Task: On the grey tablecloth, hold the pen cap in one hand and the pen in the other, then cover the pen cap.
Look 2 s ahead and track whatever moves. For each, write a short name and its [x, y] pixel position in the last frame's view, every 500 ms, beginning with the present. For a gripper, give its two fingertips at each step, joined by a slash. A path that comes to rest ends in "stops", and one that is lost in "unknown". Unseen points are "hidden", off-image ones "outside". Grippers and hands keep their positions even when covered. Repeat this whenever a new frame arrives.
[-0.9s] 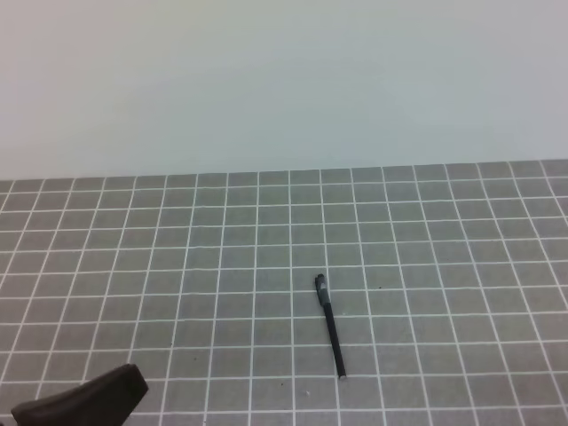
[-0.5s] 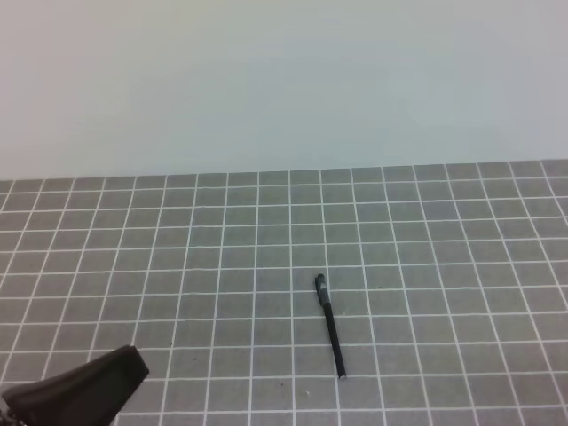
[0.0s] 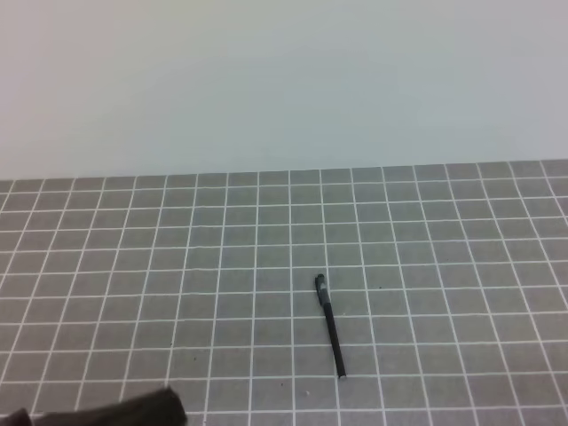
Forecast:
left gripper: [171, 392]/[183, 414] [127, 382]/[138, 400] [33, 375]/[44, 385] outside outside

